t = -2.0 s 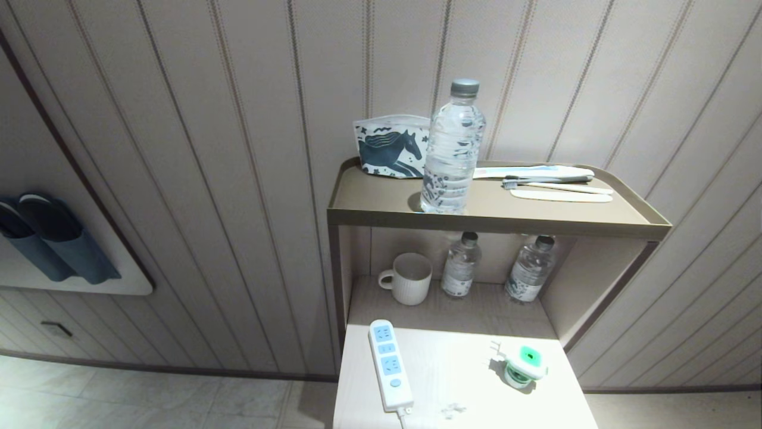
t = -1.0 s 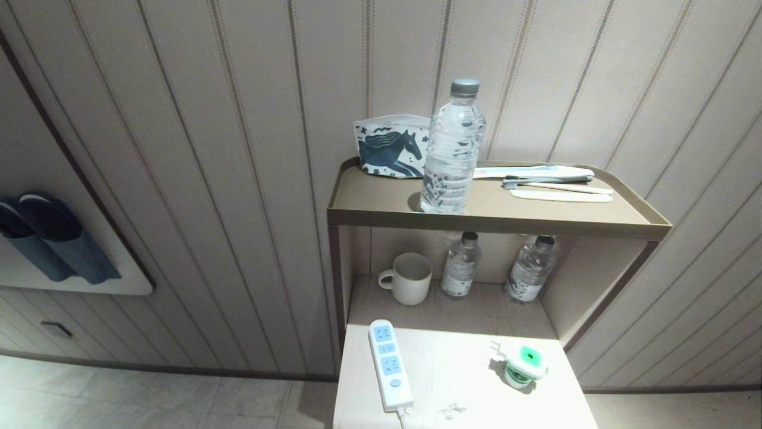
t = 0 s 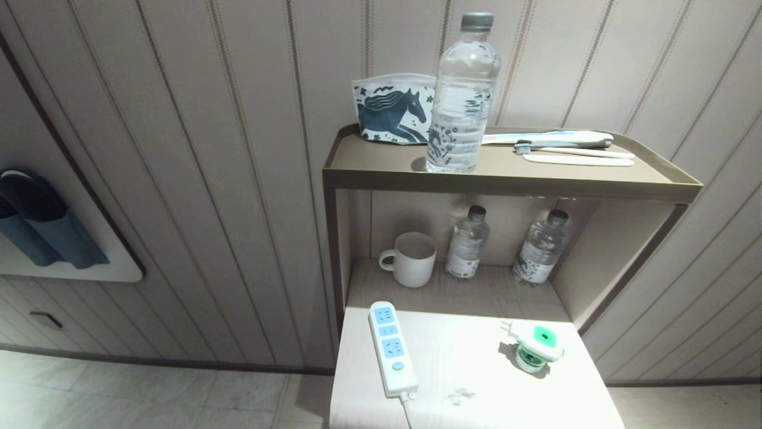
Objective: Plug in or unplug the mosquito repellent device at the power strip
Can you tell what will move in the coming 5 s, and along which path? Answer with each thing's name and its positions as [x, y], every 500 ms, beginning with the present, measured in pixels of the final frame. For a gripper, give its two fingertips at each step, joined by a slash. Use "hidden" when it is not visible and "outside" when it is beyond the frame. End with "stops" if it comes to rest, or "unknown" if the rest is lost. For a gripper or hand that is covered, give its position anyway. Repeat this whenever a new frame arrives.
green and white mosquito repellent device: [535, 347] [550, 325] [571, 294] [574, 292] stops
robot's right gripper: outside outside outside outside outside outside outside outside outside outside [689, 300]/[691, 299]

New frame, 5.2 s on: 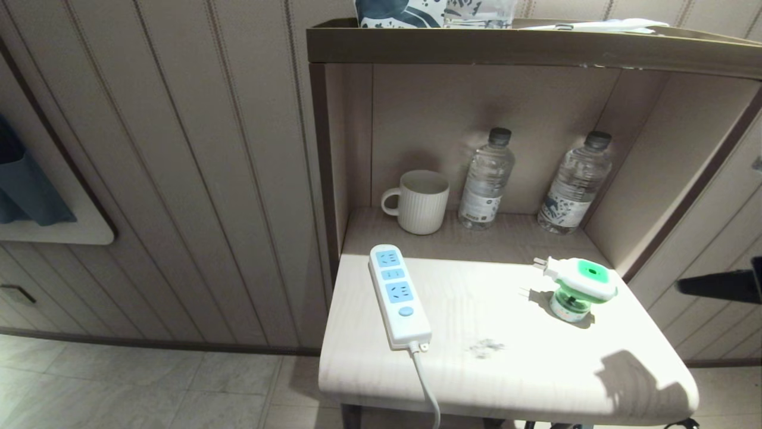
robot's right gripper: [669, 287]/[671, 286] [643, 274]/[645, 274] [639, 271]/[641, 270] [635, 286]/[654, 276] [602, 279]/[641, 260] [552, 275]/[596, 253] [550, 277]/[599, 253] [537, 270]/[586, 247] [539, 267]/[590, 244] [535, 258]/[588, 235] [537, 253]/[592, 230]

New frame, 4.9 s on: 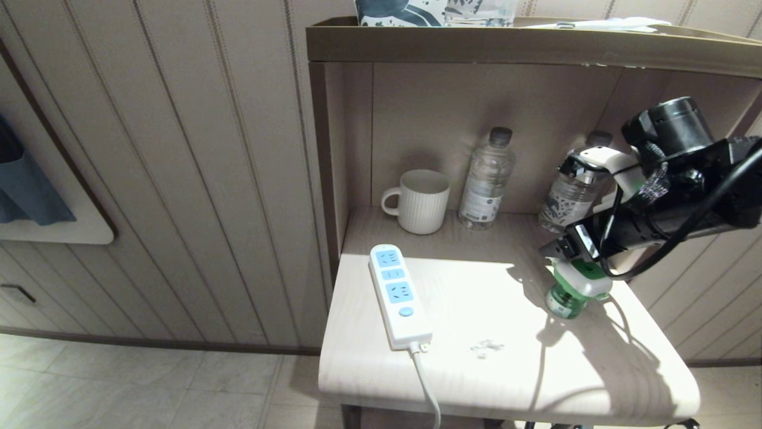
robot's right gripper: [537, 255]/[592, 231] [536, 250]/[592, 227] [536, 249]/[592, 226] [538, 249]/[594, 226] [539, 251]/[594, 228] [546, 249]/[603, 228] [540, 251]/[596, 229] [547, 253]/[612, 234] [540, 249]/[613, 243] [545, 249]/[617, 249] [544, 273]/[616, 271]

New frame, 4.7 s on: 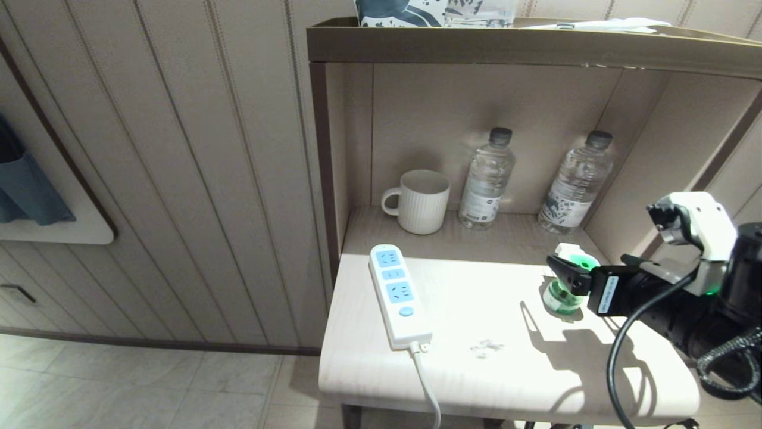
robot's right gripper: [542, 260]/[615, 257] [546, 268]/[619, 268] [539, 275]/[611, 276] [529, 277]/[599, 278] [525, 269]/[594, 271] [528, 262]/[597, 266] [521, 263]/[589, 267] [523, 262]/[590, 266] [524, 261]/[588, 265] [536, 263]/[572, 265] [540, 256]/[577, 258]

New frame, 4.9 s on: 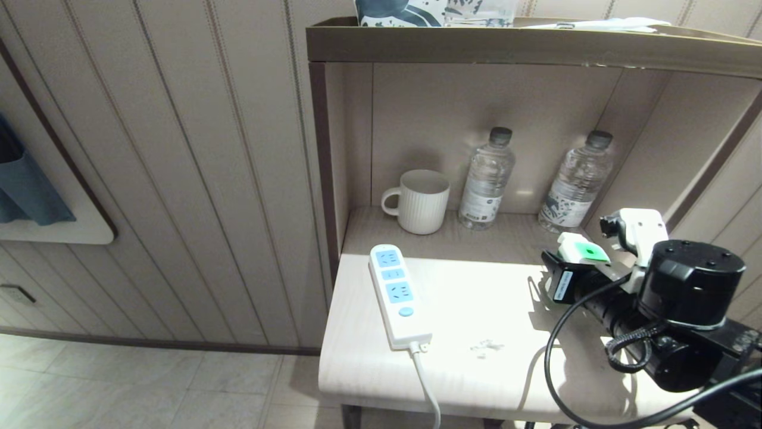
green and white mosquito repellent device: [577, 269] [590, 264] [602, 259] [598, 266] [582, 266] [574, 271] [571, 275] [558, 278] [531, 282] [486, 302] [451, 306]
robot's right gripper: [538, 256]/[575, 258] [551, 252]/[590, 253] [556, 251]/[596, 252] [554, 274]/[593, 275] [535, 270]/[573, 269] [528, 280]/[564, 281] [524, 284]/[560, 284] [510, 287]/[545, 286] [488, 294]/[522, 290] [441, 314]/[475, 303] [406, 317]/[441, 302]

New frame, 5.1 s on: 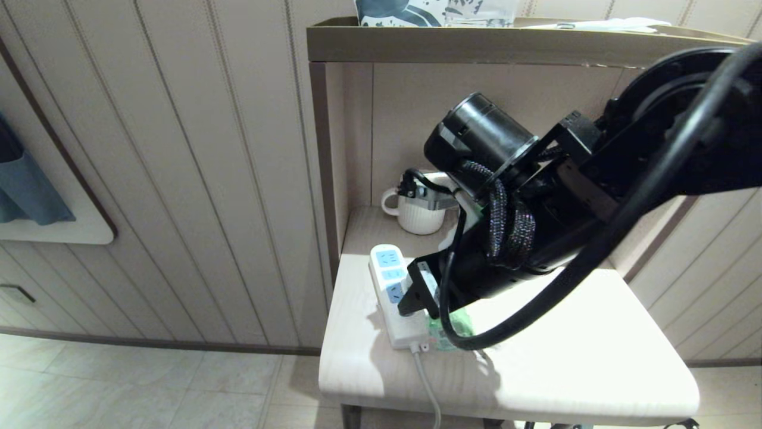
green and white mosquito repellent device: [444, 304] [440, 305] [443, 303] [446, 300] [454, 290] [455, 284] [451, 284] [443, 287] [439, 288] [439, 291] [441, 296]
robot's left gripper: outside outside outside outside outside [70, 330]/[71, 330] [71, 375]/[72, 375] outside outside outside outside
robot's right gripper: [399, 318]/[435, 303] [393, 322]/[429, 306] [398, 319]/[434, 303] [402, 314]/[437, 298] [408, 304]/[445, 288] [414, 297]/[451, 282] [406, 298]/[442, 283] [400, 303]/[436, 287] stops

